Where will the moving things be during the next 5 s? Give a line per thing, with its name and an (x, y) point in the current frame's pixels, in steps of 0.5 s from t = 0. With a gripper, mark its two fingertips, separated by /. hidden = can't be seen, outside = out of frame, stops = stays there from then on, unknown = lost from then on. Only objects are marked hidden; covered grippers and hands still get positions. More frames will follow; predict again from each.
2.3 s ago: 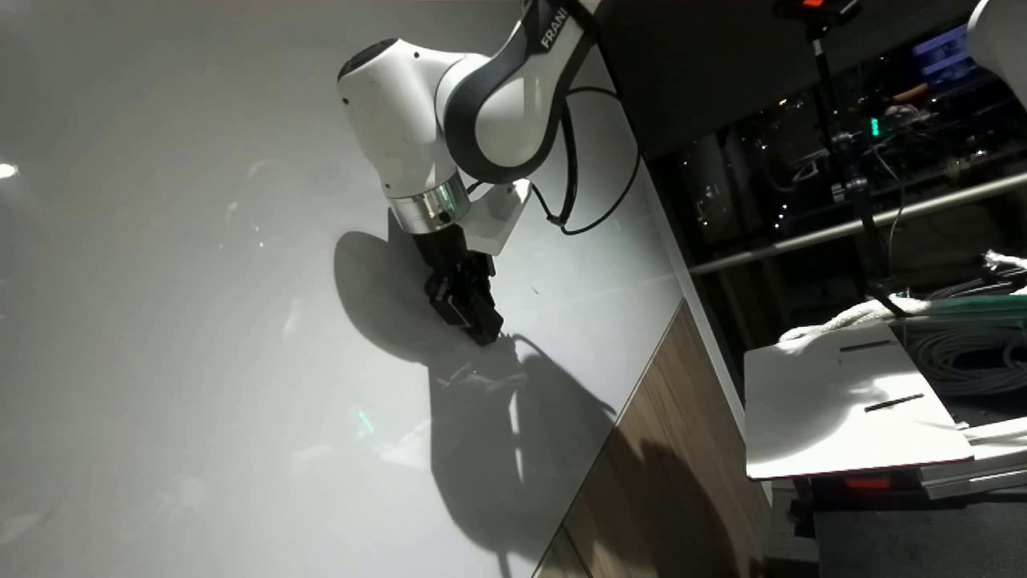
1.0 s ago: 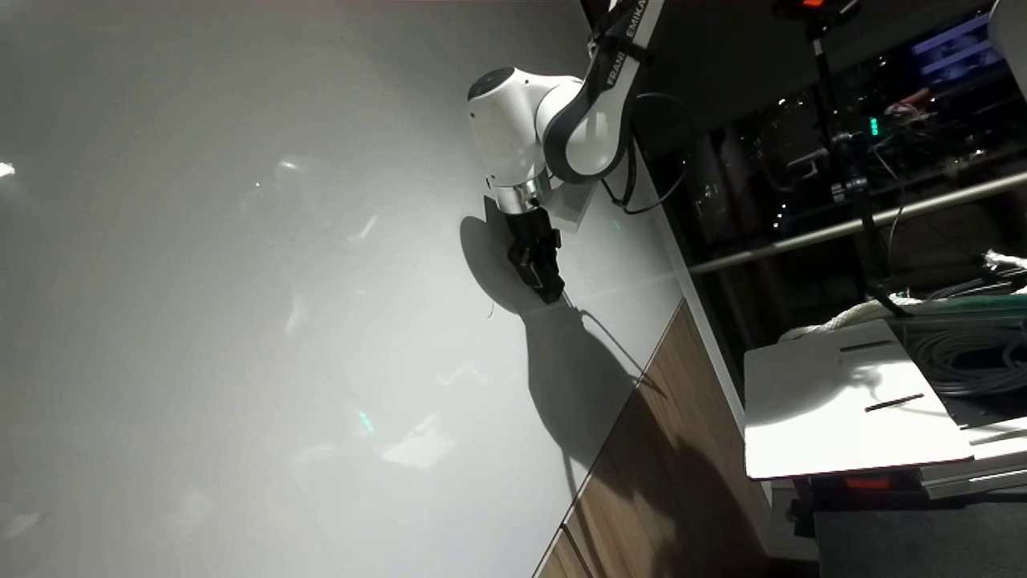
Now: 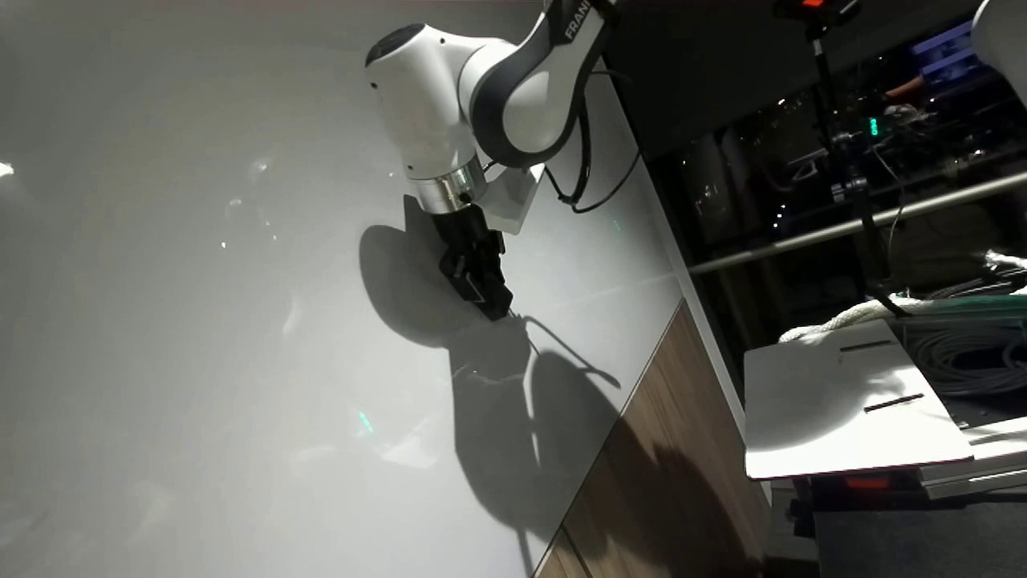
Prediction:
black whiteboard eraser: (491, 297) (493, 299) (496, 301) (494, 290) (485, 262) (480, 254) (477, 263) (480, 281) (483, 289) (508, 315) (566, 340)
gripper: (497, 284)/(489, 306) (483, 290)/(475, 315) (490, 292)/(482, 316) (501, 282)/(494, 305) (486, 243)/(477, 266) (484, 242)/(475, 264) (484, 251)/(473, 273) (486, 267)/(474, 291) (490, 277)/(477, 299) (512, 302)/(500, 324) (572, 328)/(562, 350)

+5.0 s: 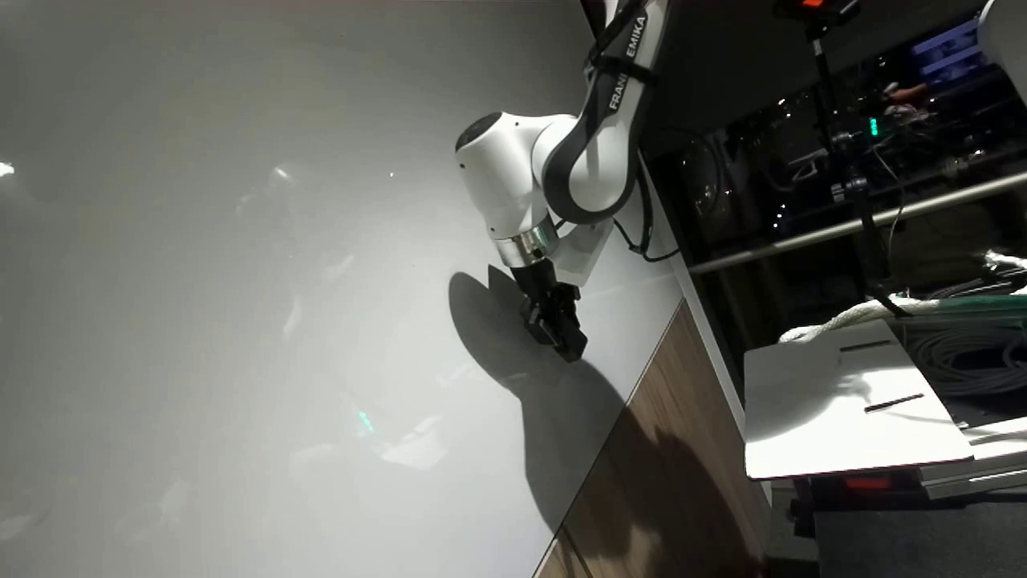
black whiteboard eraser: (566, 340) (570, 321) (560, 314) (526, 323) (493, 340) (502, 333) (537, 297) (539, 294) (524, 313) (501, 337) (489, 343)
gripper: (572, 328)/(562, 350) (592, 302)/(584, 322) (561, 301)/(553, 320) (526, 309)/(516, 327) (498, 329)/(486, 349) (501, 326)/(492, 347) (544, 286)/(537, 304) (546, 282)/(539, 301) (527, 305)/(519, 325) (506, 324)/(498, 346) (492, 331)/(483, 355)

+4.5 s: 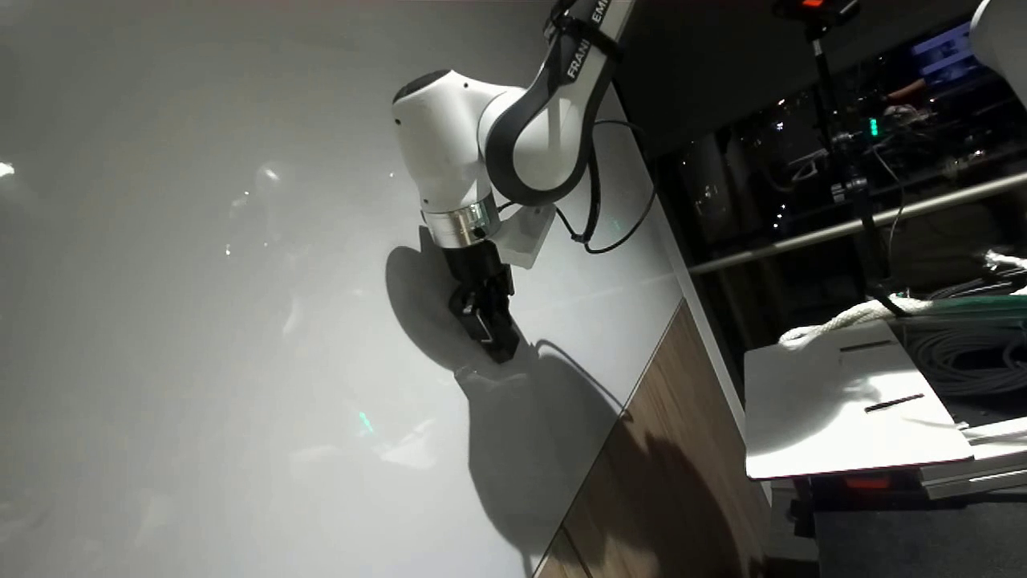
black whiteboard eraser: (499, 339) (489, 343) (518, 307) (556, 311) (665, 310) (736, 326) (763, 345) (771, 359) (769, 368) (772, 374) (762, 386)
gripper: (504, 327)/(495, 349) (492, 331)/(484, 354) (523, 296)/(515, 316) (559, 298)/(552, 318) (669, 305)/(669, 329) (756, 312)/(760, 335) (777, 335)/(780, 358) (786, 347)/(788, 371) (786, 354)/(787, 378) (788, 362)/(789, 385) (791, 364)/(793, 387)

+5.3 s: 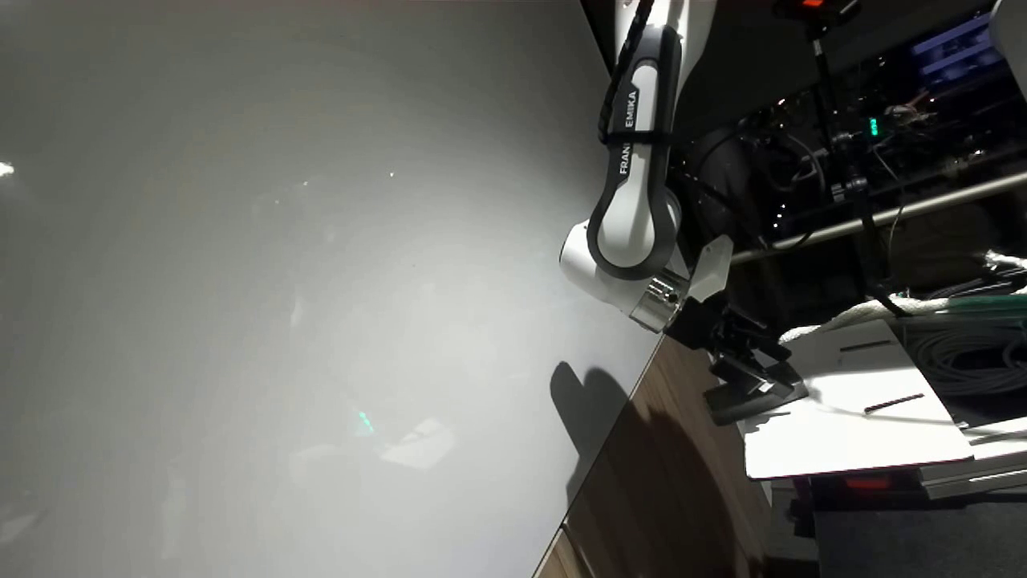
gripper: (787, 358)/(790, 391) (781, 355)/(785, 393) (733, 358)/(751, 394) (736, 368)/(758, 404) (727, 364)/(748, 398) (735, 370)/(758, 403) (742, 384)/(755, 403) (740, 386)/(745, 394) (750, 378)/(752, 382) (752, 375)/(754, 379) (744, 365)/(752, 386)

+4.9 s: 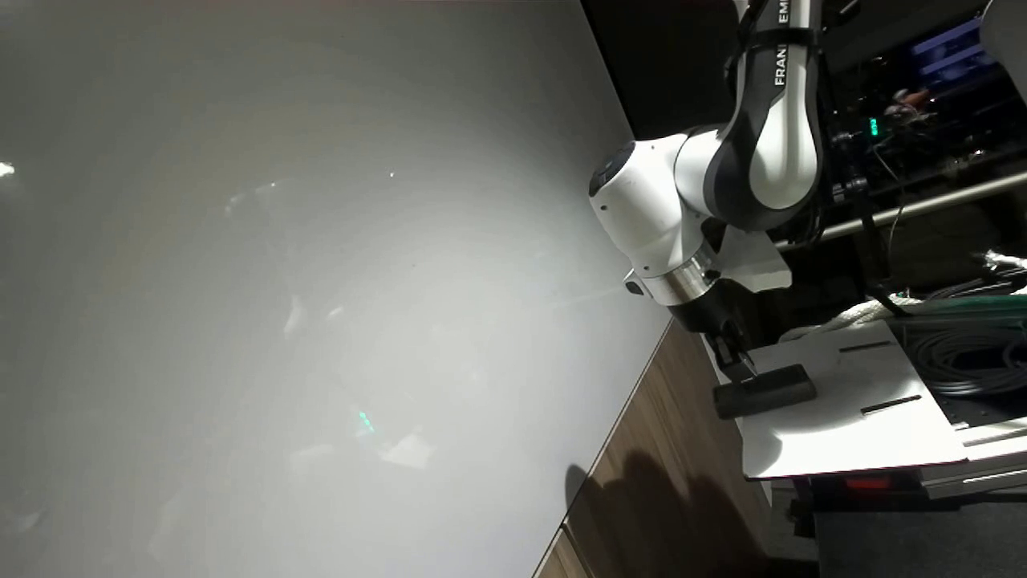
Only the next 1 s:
gripper: (746, 368)/(753, 385) (735, 351)/(750, 391) (726, 341)/(738, 380)

